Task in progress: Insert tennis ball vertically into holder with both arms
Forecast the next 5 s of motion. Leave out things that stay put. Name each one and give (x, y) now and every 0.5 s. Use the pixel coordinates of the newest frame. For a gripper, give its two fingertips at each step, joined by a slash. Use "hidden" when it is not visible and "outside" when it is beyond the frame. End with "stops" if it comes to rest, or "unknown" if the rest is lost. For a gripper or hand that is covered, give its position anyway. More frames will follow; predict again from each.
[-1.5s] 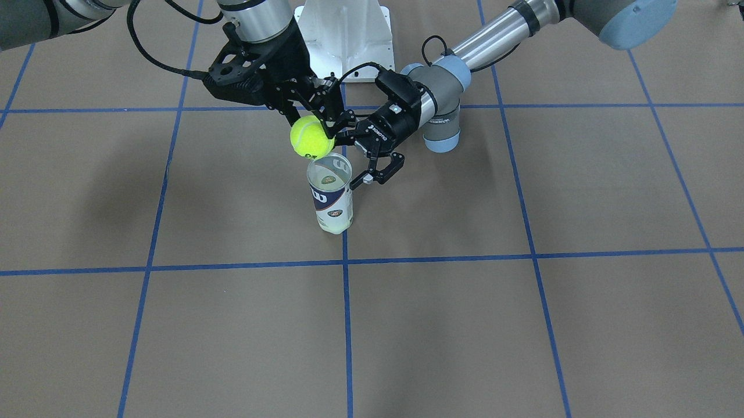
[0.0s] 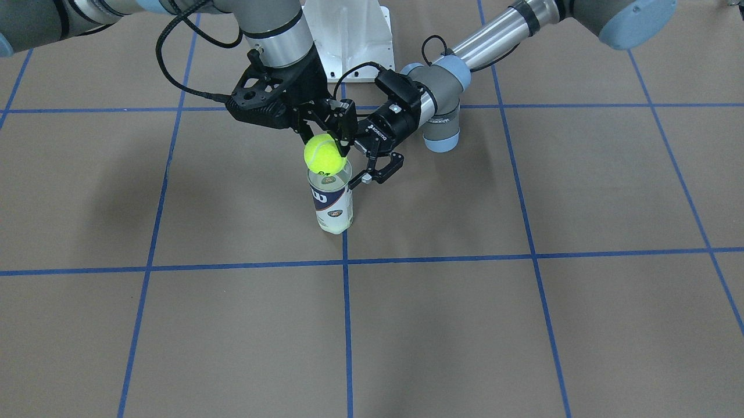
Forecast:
yellow tennis ball: (325, 154) (327, 167) (329, 179) (331, 191) stops
robot's left gripper: (347, 186)/(318, 158) (348, 186)/(319, 158) (348, 186)/(319, 158) (359, 181)/(327, 150) (415, 165)/(379, 136) (500, 197)/(451, 177) (553, 242)/(500, 229) (598, 285)/(545, 280) (651, 300)/(600, 297) (707, 269)/(662, 270) outside
robot's right gripper: (346, 157)/(315, 150) (352, 157)/(308, 146) (353, 154)/(308, 144) (339, 158)/(294, 148) (292, 178)/(246, 168) (220, 206)/(171, 197) (177, 219)/(125, 210) (148, 228)/(94, 221) (97, 234)/(41, 229) (15, 225)/outside outside

